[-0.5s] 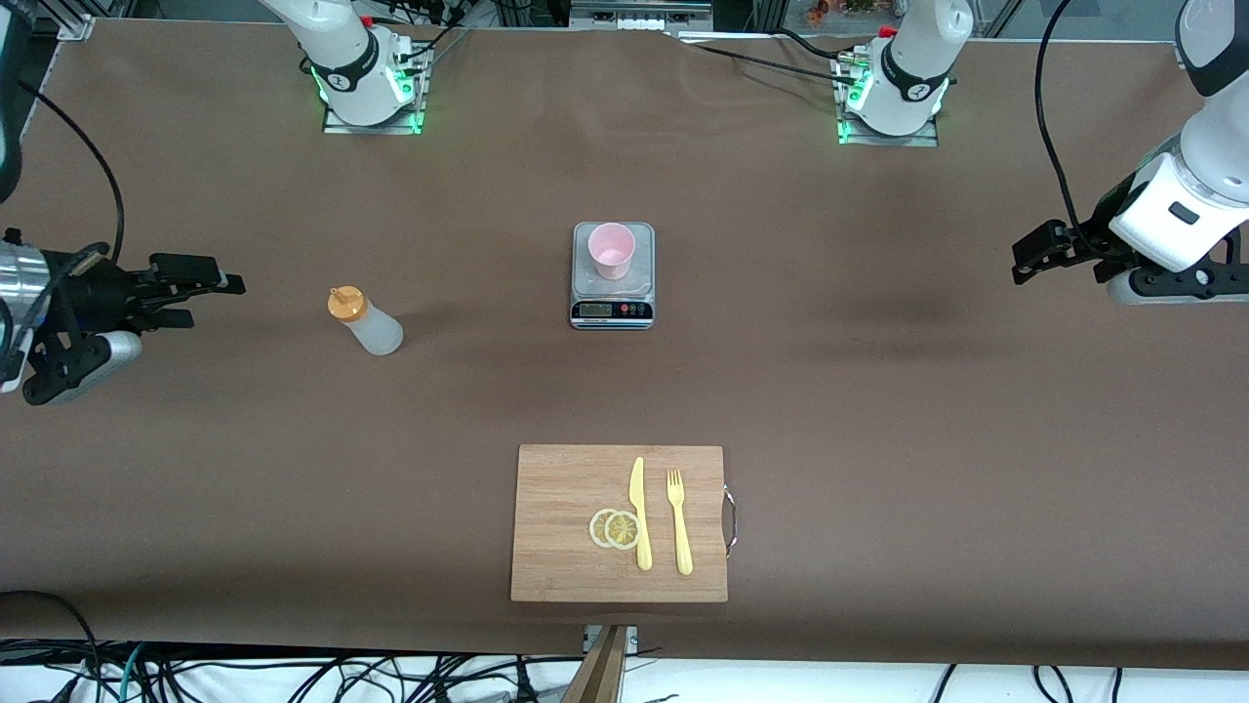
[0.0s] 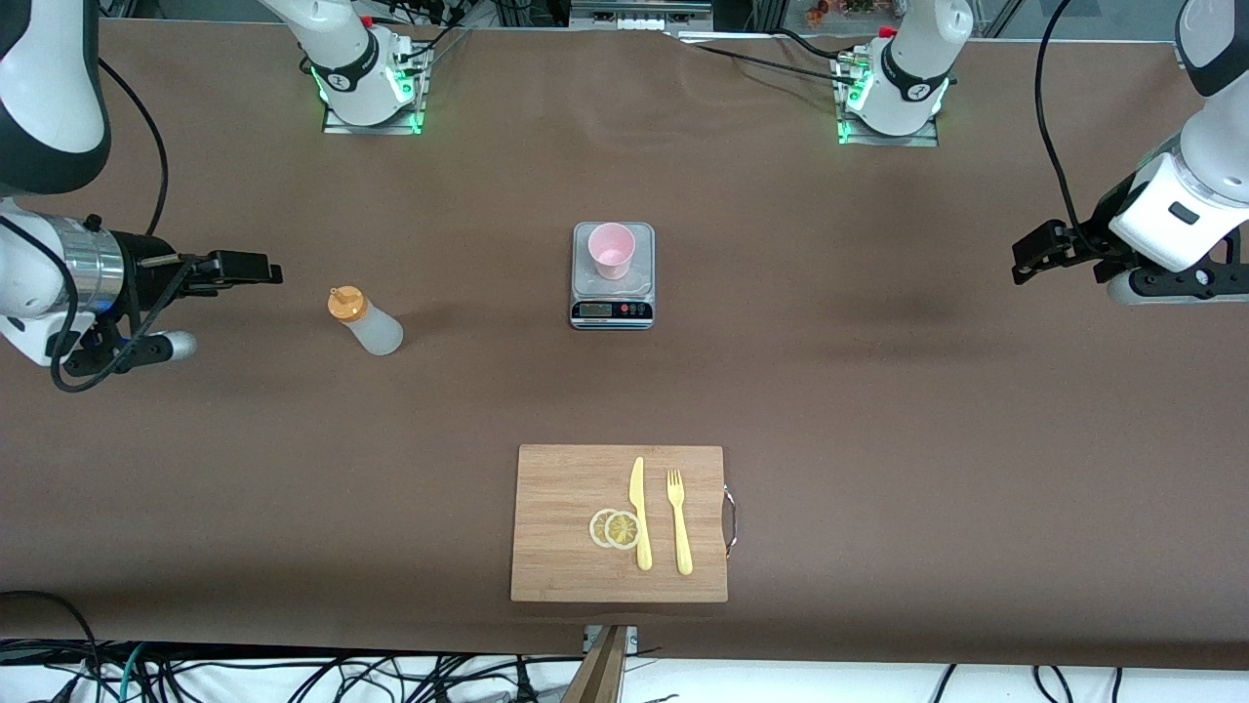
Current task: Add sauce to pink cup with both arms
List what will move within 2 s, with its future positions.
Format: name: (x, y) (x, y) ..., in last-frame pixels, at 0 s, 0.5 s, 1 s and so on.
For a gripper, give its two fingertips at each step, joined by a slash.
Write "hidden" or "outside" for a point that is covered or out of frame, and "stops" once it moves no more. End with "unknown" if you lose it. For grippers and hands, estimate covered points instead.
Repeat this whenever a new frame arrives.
robot's right gripper: (215, 288)/(276, 276) (115, 314)/(187, 304) (58, 301)/(140, 295) (86, 287)/(165, 284) unknown

